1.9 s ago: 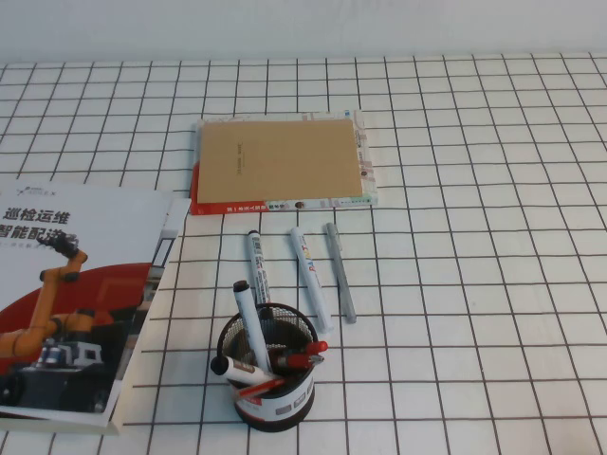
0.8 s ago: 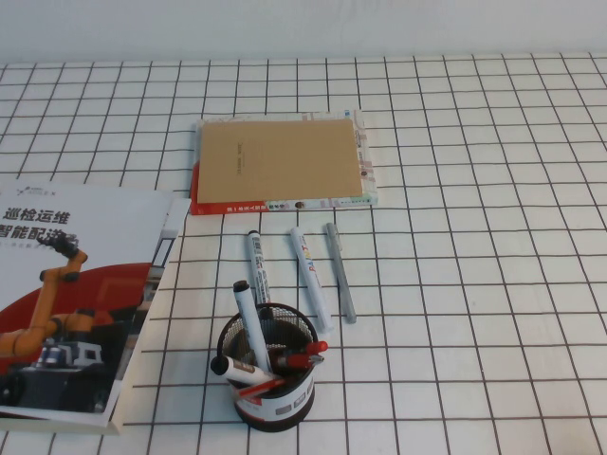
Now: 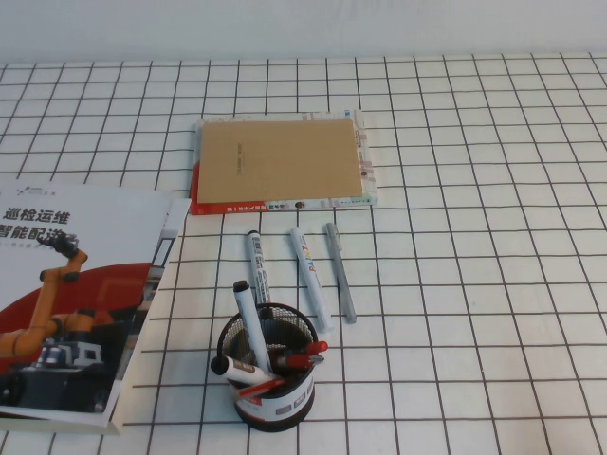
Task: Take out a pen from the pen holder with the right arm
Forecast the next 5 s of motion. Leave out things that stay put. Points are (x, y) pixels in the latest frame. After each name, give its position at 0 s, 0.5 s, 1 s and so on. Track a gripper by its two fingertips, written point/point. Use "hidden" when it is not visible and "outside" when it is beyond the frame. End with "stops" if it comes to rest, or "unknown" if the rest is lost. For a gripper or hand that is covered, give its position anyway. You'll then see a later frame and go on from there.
white marker with black cap: (257, 340) (257, 340) (257, 340) (257, 340) (257, 340) (255, 341) (252, 341) (252, 341) (252, 341) (253, 339) (262, 299)
black robot gripper: outside outside outside (377, 300)/(374, 273) (282, 315)/(288, 276) (217, 324)/(230, 278) (217, 322)/(231, 276) (217, 322)/(229, 279) (219, 328)/(230, 283) (217, 325)/(227, 291) (231, 273)/(231, 234)

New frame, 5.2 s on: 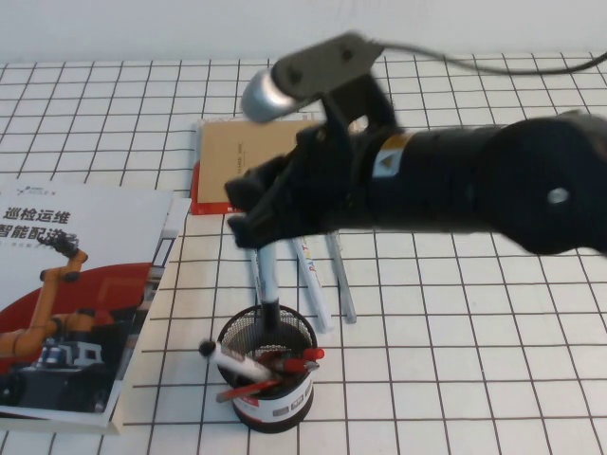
white marker with black cap: (267, 272) (333, 237) (336, 257) (306, 265) (303, 271) (305, 274) (300, 278) (291, 282) stops
black robot gripper: (241, 239)/(234, 193) (313, 184)/(301, 155) (312, 204)/(296, 183) (283, 220)/(271, 197) (275, 228)/(267, 204) (272, 233)/(266, 210) (287, 216)/(273, 193) (313, 184)/(287, 163) (429, 224)/(407, 200) (543, 310)/(518, 271) (598, 365)/(564, 315)

